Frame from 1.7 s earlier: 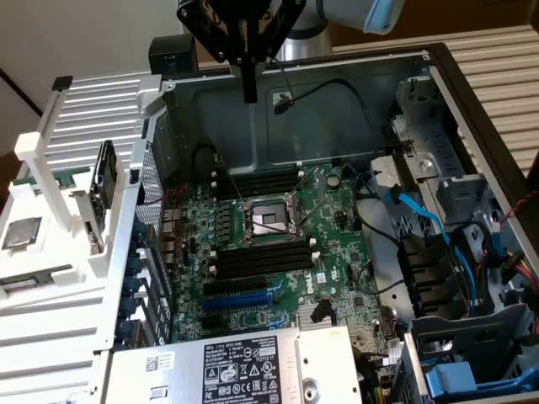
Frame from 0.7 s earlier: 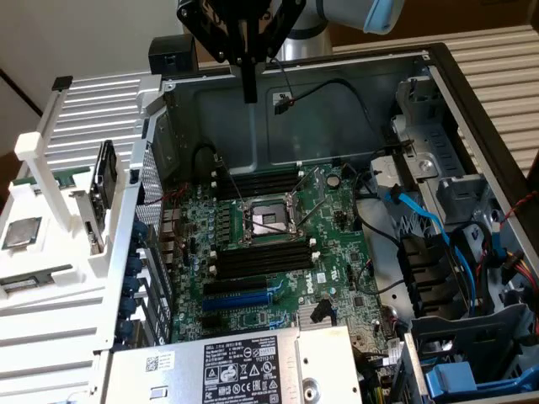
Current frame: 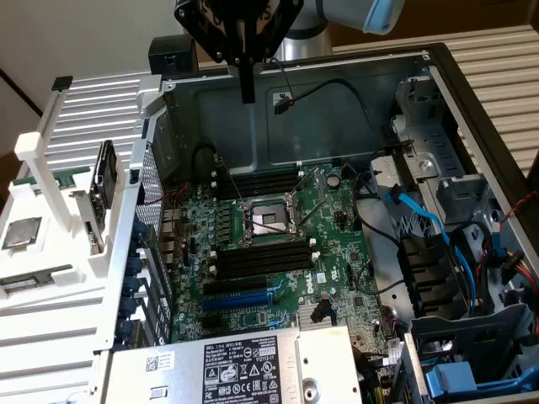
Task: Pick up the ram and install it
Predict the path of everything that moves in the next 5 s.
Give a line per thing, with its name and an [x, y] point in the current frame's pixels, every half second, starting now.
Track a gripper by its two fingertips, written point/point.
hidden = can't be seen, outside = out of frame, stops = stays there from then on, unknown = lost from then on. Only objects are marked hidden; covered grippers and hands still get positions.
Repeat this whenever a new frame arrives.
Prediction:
black two-finger gripper: [245, 103]/[252, 102] [234, 104]/[241, 103] [220, 106]/[226, 105] [200, 109]/[206, 108] [180, 111]/[187, 110] [160, 114]/[167, 113] [138, 116]/[145, 115] [116, 119]/[122, 118] [93, 121]/[100, 120] [71, 123]/[78, 122] [51, 126]/[58, 125]

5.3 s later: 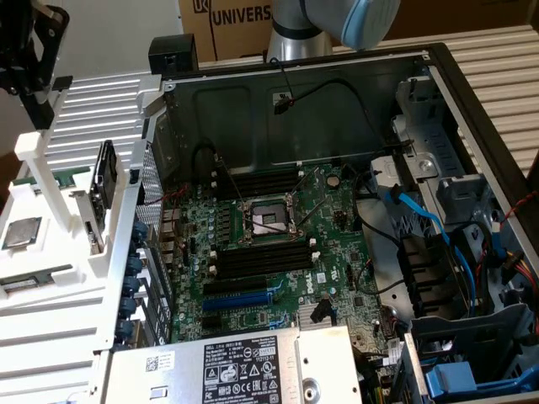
black two-finger gripper: [41, 127]/[48, 126] [34, 127]/[41, 126] [25, 127]/[32, 126] [14, 129]/[21, 128] [3, 131]/[9, 130] outside outside outside outside outside outside

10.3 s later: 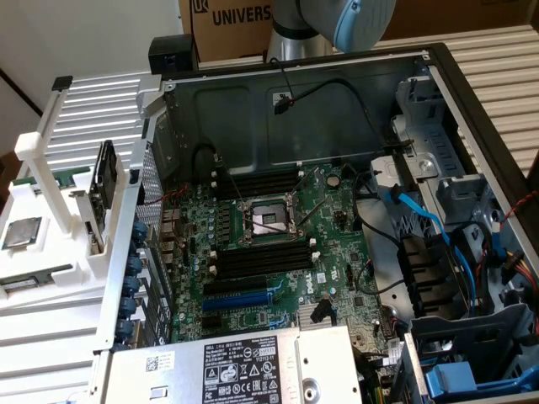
black two-finger gripper: [0, 179]/[2, 170] [0, 185]/[3, 175] [0, 190]/[5, 181] [1, 197]/[7, 189] [3, 203]/[10, 195] [3, 209]/[9, 198] [3, 216]/[9, 202] [5, 223]/[10, 208] [6, 229]/[12, 215] [8, 237]/[14, 222] [10, 246]/[15, 231]

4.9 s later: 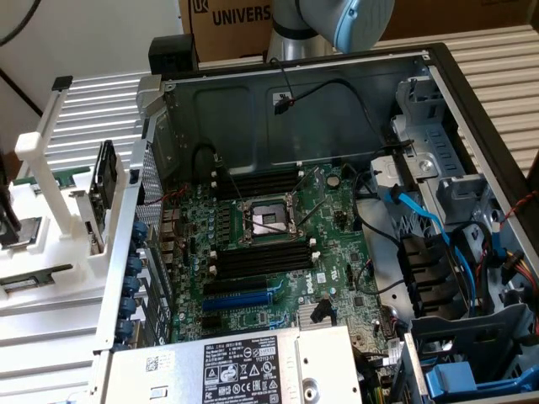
black two-finger gripper: [10, 243]/[15, 229] [11, 255]/[16, 241] [13, 263]/[18, 250] [17, 270]/[21, 257] [17, 272]/[21, 258] [24, 272]/[28, 260] [28, 274]/[32, 262] [30, 276]/[34, 264] [32, 277]/[35, 267] [35, 278]/[37, 270] [37, 280]/[38, 273]

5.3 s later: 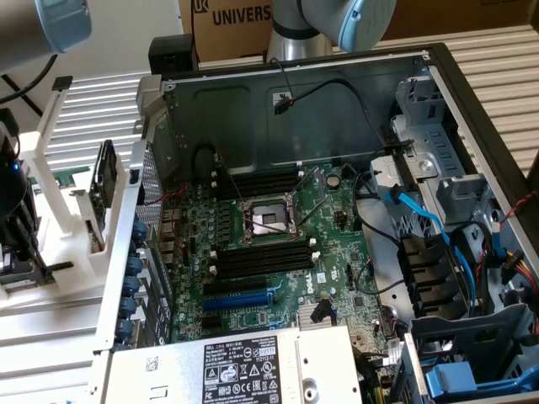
green RAM stick: [36, 275] [32, 267] [29, 259] [25, 251] [19, 239] [17, 235] [14, 228] [11, 221] [13, 209] [16, 198] [18, 187]
black two-finger gripper: [38, 280]/[39, 275] [32, 271]/[33, 266] [25, 262]/[27, 257] [19, 253]/[20, 249] [10, 241]/[12, 237] [8, 237]/[9, 232] [4, 230]/[6, 226] [0, 223]/[2, 219] [3, 212]/[4, 208] [5, 200]/[7, 196] [8, 189]/[10, 185]

